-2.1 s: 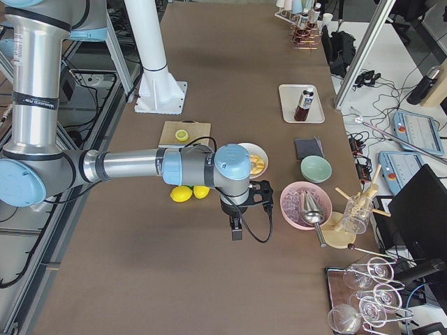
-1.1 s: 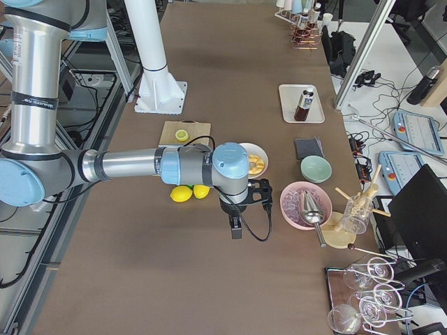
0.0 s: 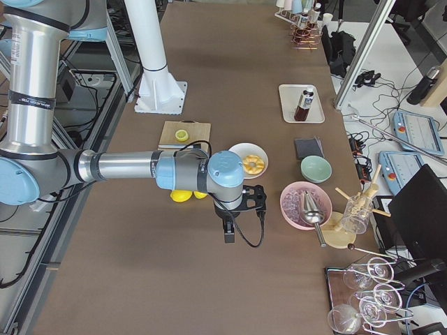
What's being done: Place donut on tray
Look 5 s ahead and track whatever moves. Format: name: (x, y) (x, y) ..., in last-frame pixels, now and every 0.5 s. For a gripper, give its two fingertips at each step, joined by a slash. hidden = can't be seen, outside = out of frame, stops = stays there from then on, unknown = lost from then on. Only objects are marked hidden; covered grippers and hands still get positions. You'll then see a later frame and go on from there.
white round plate: (247, 161) (247, 161) (247, 161) (247, 161) (247, 161) (247, 161) (249, 152) (250, 142) (249, 127) (246, 109) (242, 94)
golden glazed donut: (254, 165) (254, 165) (254, 165) (254, 165) (254, 165) (254, 165) (254, 156) (255, 146) (253, 130) (250, 113) (247, 98)
robot's left gripper: outside outside outside outside outside outside outside outside/(240, 2) (243, 23)/(242, 27) (233, 53)/(235, 58) (227, 63)/(229, 67)
robot's right gripper: (228, 212)/(230, 237) (229, 206)/(230, 231) (238, 192)/(238, 212) (245, 180)/(244, 196) (245, 175)/(243, 187) (244, 175)/(242, 184) (243, 175)/(243, 177) (245, 158)/(244, 159) (243, 139)/(243, 140) (239, 120)/(239, 120) (234, 105)/(233, 105)

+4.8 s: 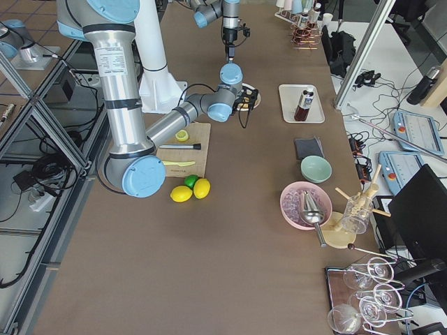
white round plate: (244, 97) (240, 88) (236, 79) (235, 78) (234, 78) (237, 78) (255, 79) (272, 81) (283, 86) (294, 90) (301, 93)
golden glazed donut: (248, 101) (244, 92) (240, 84) (239, 83) (239, 83) (241, 83) (260, 83) (277, 85) (288, 89) (299, 93) (306, 96)
robot's left gripper: (228, 62)/(230, 66) (226, 64)/(228, 68) (225, 65)/(228, 68) (226, 67)/(227, 69) (227, 69)/(227, 69) (227, 69)/(227, 69) (240, 69)/(240, 69) (267, 74)/(267, 74) (285, 80)/(285, 81) (290, 83)/(291, 83) (290, 85)/(291, 85)
robot's right gripper: (235, 110)/(235, 111) (231, 97)/(230, 98) (227, 92)/(226, 93) (225, 90)/(225, 91) (224, 90)/(224, 91) (226, 83)/(223, 91) (233, 77)/(227, 94) (240, 100)/(236, 117) (249, 127)/(248, 145) (248, 150)/(248, 170) (247, 155)/(247, 175)

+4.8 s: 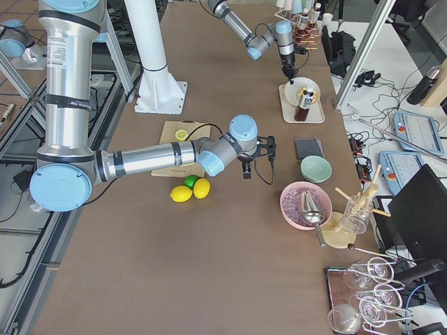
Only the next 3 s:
robot's left gripper: (291, 84)/(291, 84) (289, 85)/(290, 85) (287, 82)/(293, 84) (275, 60)/(279, 64) (262, 17)/(259, 23) outside outside
robot's right gripper: (247, 154)/(248, 174) (245, 158)/(245, 179) (244, 163)/(245, 184) (248, 183)/(249, 205) (251, 208)/(256, 231) (247, 220)/(253, 245) (248, 219)/(254, 244)

